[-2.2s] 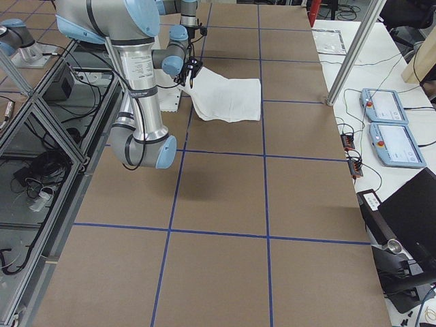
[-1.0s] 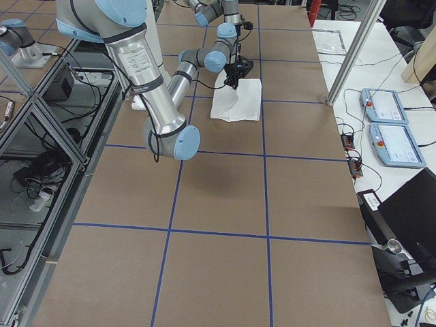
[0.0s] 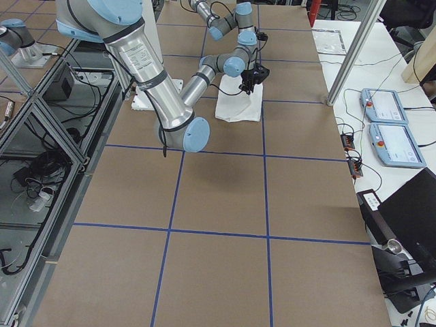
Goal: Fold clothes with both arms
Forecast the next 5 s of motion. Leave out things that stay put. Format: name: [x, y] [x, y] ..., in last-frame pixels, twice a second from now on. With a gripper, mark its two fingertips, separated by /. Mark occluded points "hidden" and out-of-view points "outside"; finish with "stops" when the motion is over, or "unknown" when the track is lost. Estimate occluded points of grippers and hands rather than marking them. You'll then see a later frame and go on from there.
robot's left gripper: [251, 72]/[251, 72] [253, 73]/[253, 73] [259, 62]/[265, 64] [261, 48]/[266, 52] [264, 40]/[267, 45] stops
robot's right gripper: [249, 94]/[248, 94] [249, 94]/[248, 94] [256, 91]/[249, 98] [251, 86]/[244, 98] [246, 90]/[243, 101] [256, 94]/[252, 105] [255, 101]/[252, 108] [253, 104]/[251, 108] [255, 103]/[253, 107] [254, 105]/[252, 109] [253, 108]/[253, 108]

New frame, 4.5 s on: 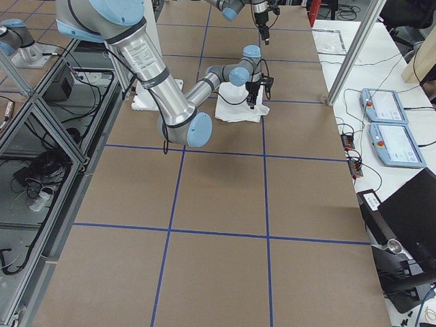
robot's left gripper: [263, 41]/[267, 46] [263, 41]/[267, 46] [263, 41]/[267, 45] [264, 41]/[267, 45] [264, 44]/[268, 48] [269, 61]/[272, 64] [268, 73]/[270, 76] [269, 83]/[271, 86] [267, 87]/[268, 89] [272, 84]/[272, 84] [277, 78]/[277, 78]
robot's right gripper: [254, 105]/[252, 109] [253, 108]/[253, 108] [257, 109]/[257, 110] [258, 112]/[257, 113] [267, 106]/[262, 114] [275, 103]/[270, 115] [280, 106]/[276, 119] [281, 108]/[277, 121] stops

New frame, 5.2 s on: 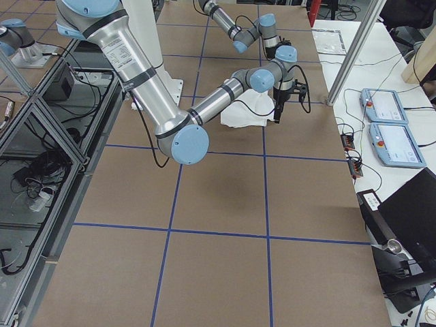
white cloth garment: [247, 104] [247, 104] [247, 103] [248, 102] [249, 101] [250, 101] [252, 100] stops
robot's left gripper: [277, 79]/[277, 79] [271, 80]/[273, 84] [267, 84]/[269, 87] [267, 87]/[267, 87] [271, 84]/[271, 84] [272, 79]/[273, 79] [275, 75]/[275, 75] [274, 51]/[275, 54] [265, 23]/[264, 27] [256, 5]/[254, 11] outside/[252, 5]
robot's right gripper: [280, 110]/[277, 123] [280, 110]/[276, 123] [280, 111]/[276, 124] [279, 112]/[276, 125] [279, 112]/[276, 125] [278, 116]/[275, 130] [278, 119]/[275, 133] [282, 132]/[281, 147] [279, 165]/[282, 183] [262, 196]/[266, 217] [257, 192]/[261, 214]

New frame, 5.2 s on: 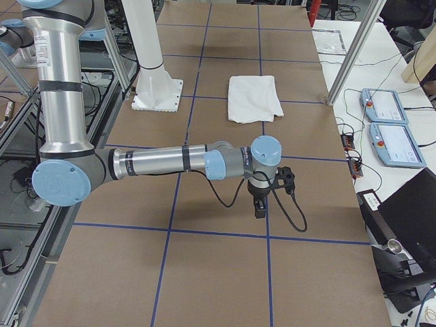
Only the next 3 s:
robot's left gripper: outside/[252, 5] outside/[249, 0] outside stops
robot's right gripper: [254, 192]/[258, 215] [248, 196]/[250, 218] [238, 205]/[238, 228] [232, 216]/[228, 241] [235, 210]/[232, 235] [234, 205]/[231, 230] [235, 204]/[231, 229]

